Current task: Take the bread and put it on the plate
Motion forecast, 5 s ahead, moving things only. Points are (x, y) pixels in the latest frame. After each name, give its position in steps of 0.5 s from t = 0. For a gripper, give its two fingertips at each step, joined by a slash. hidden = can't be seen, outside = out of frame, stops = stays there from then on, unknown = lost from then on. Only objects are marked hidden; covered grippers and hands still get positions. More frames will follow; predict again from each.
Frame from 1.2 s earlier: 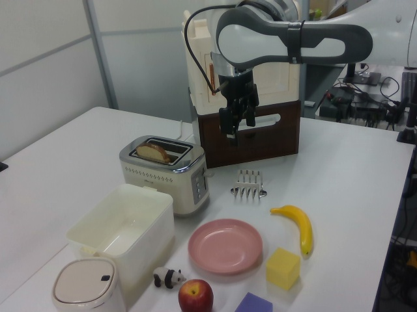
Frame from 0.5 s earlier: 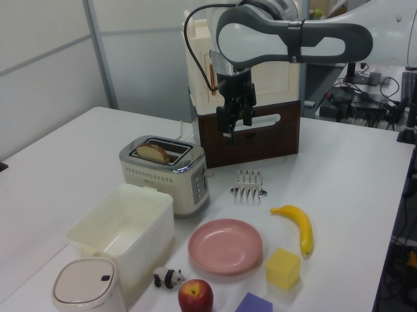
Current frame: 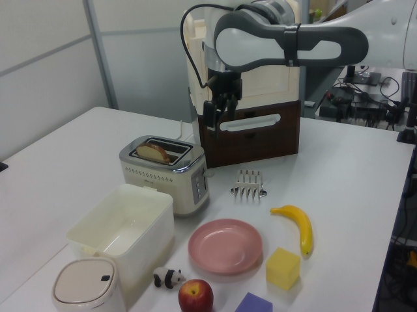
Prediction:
slice of bread: (154, 164) (154, 164) (154, 164) (154, 164) (154, 164) (154, 164) (151, 151) (147, 121) (171, 119) (206, 136) (228, 165)
gripper: (231, 119)/(214, 136) (202, 122)/(185, 139) (180, 137)/(161, 153) (170, 143)/(152, 157) (163, 148)/(154, 157) (160, 152)/(158, 155) (155, 138)/(154, 140) (152, 104)/(150, 105) (172, 102)/(170, 103) (207, 115)/(206, 117) (230, 143)/(229, 145)

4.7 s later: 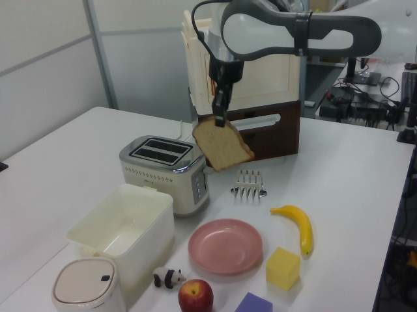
slice of bread: (222, 144) (233, 180) (234, 204) (231, 219) (230, 229) (225, 239) (222, 246) stops
gripper: (222, 125)/(221, 127) (228, 159)/(227, 161) (225, 186)/(225, 188) (221, 200)/(221, 202) (218, 210)/(218, 214) (219, 200)/(217, 218) (218, 189)/(214, 211) (227, 153)/(214, 173) (257, 114)/(238, 130) (261, 117)/(242, 132) (260, 118)/(241, 134)

